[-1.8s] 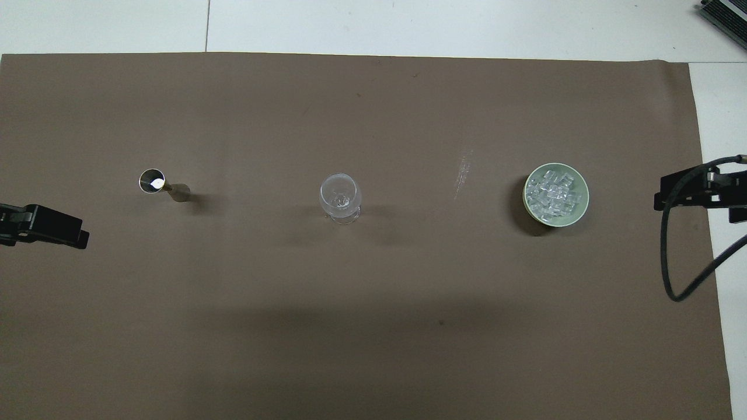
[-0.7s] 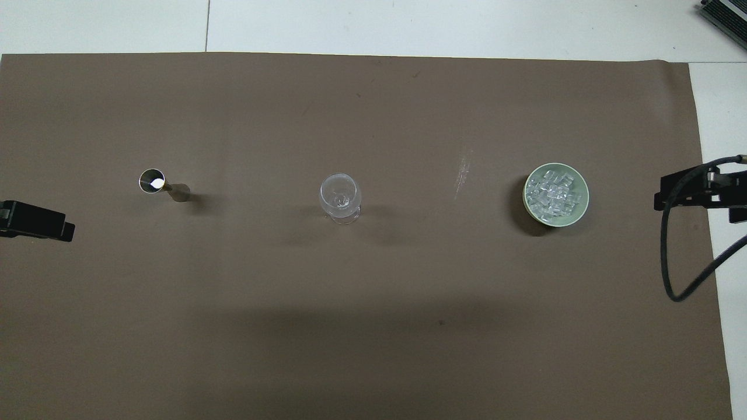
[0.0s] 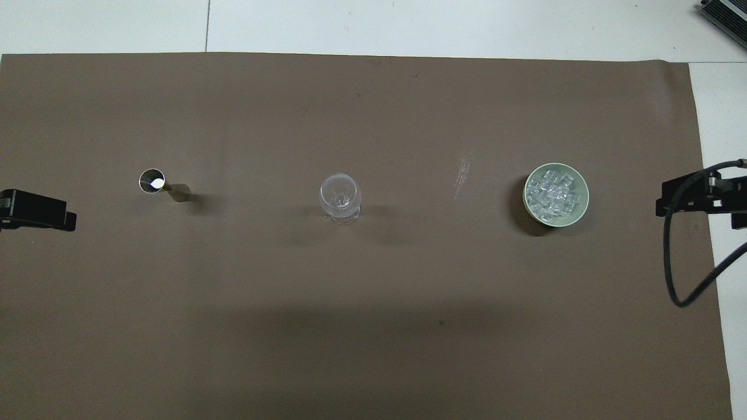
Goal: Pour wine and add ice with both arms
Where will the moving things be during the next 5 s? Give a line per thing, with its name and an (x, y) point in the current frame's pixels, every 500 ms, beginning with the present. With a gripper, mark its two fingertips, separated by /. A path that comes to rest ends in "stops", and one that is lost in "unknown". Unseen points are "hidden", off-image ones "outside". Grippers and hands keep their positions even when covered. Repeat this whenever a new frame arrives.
robot's left gripper: (69, 219)/outside (102, 230)/(40, 233) (138, 213)/(84, 230) (155, 188)/(120, 224) (156, 169)/(137, 212) (149, 157)/(138, 201) (142, 159)/(141, 202) (150, 160)/(151, 201) (152, 154)/(157, 194) (155, 154)/(159, 195) (161, 157)/(165, 198)

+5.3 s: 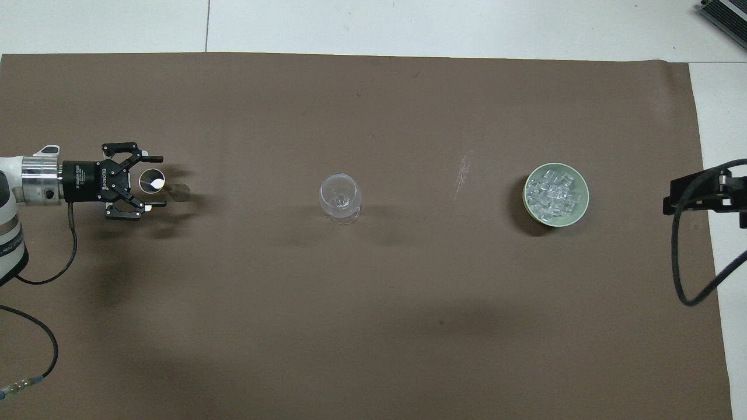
metal jigger: (165, 186) (165, 186) (165, 186) (165, 186) (165, 185) (165, 182) (165, 181) (169, 178) (183, 161) (211, 153) (245, 151)
robot's left gripper: (162, 158)/(165, 198) (166, 159)/(168, 200) (169, 163)/(170, 197) (170, 166)/(172, 194) (172, 170)/(173, 190) (172, 174)/(173, 185) (172, 174)/(173, 185) (176, 170)/(177, 181) (193, 152)/(193, 165) (227, 145)/(227, 158) (261, 140)/(261, 154)

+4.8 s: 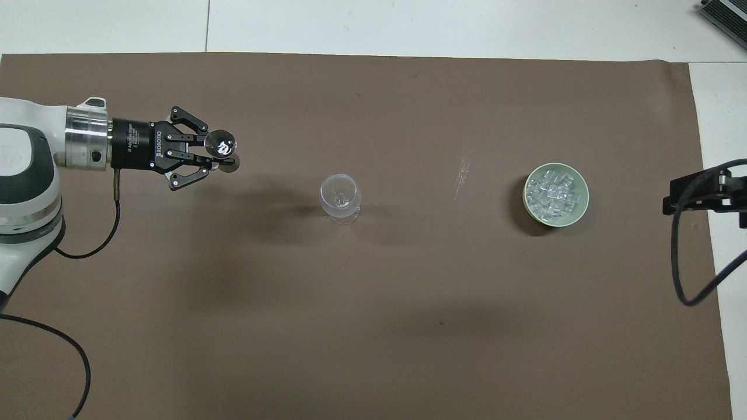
metal jigger: (223, 152) (276, 151) (296, 157) (306, 163) (308, 168) (311, 172) (316, 174) (317, 174) (320, 176) (319, 171) (319, 167)
robot's left gripper: (246, 142)/(247, 156) (283, 145)/(283, 159) (304, 151)/(303, 165) (312, 157)/(311, 171) (316, 161)/(313, 175) (316, 162)/(313, 175) (320, 162)/(316, 175) (318, 161)/(314, 173) (322, 162)/(317, 174) (317, 155)/(312, 167) (316, 151)/(310, 162)

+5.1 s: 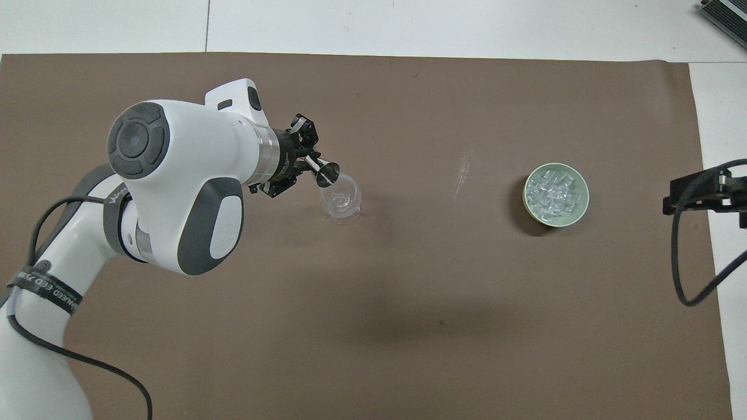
metal jigger: (319, 167) (318, 164) (317, 162) (316, 162) (317, 160) (319, 158) (319, 157) stops
robot's left gripper: (316, 150)/(310, 161) (315, 146)/(308, 157) (312, 145)/(306, 155) (311, 143)/(303, 153) (315, 141)/(307, 152) (314, 138)/(306, 148) (316, 136)/(308, 146) (313, 134)/(305, 144) (312, 133)/(303, 142) (311, 132)/(302, 140) (319, 132)/(310, 141)

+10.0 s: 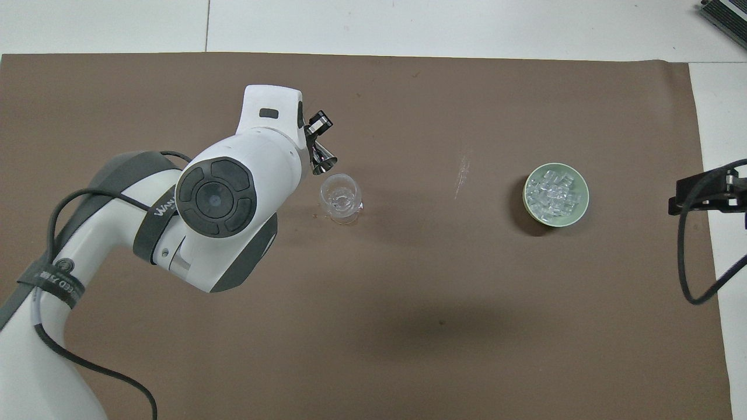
metal jigger: (315, 152) (316, 157) (318, 158) (319, 159) (319, 159) (318, 159) (309, 161) (271, 165) (224, 159) (169, 152) (142, 165)
robot's left gripper: (312, 131)/(303, 139) (314, 135)/(305, 142) (316, 135)/(307, 142) (316, 134)/(306, 141) (316, 134)/(306, 141) (314, 134)/(304, 141) (308, 151)/(301, 162) (273, 153)/(270, 165) (229, 154)/(229, 165) (176, 147)/(178, 158) (152, 162)/(155, 171)
robot's right gripper: (746, 221)/(674, 207) (746, 221)/(674, 207) (746, 221)/(674, 207) (746, 221)/(674, 207) (746, 221)/(674, 207) (746, 221)/(674, 207) (746, 221)/(674, 207) (746, 221)/(674, 207) (746, 221)/(674, 207) (746, 221)/(675, 207) (731, 203)/(665, 189)

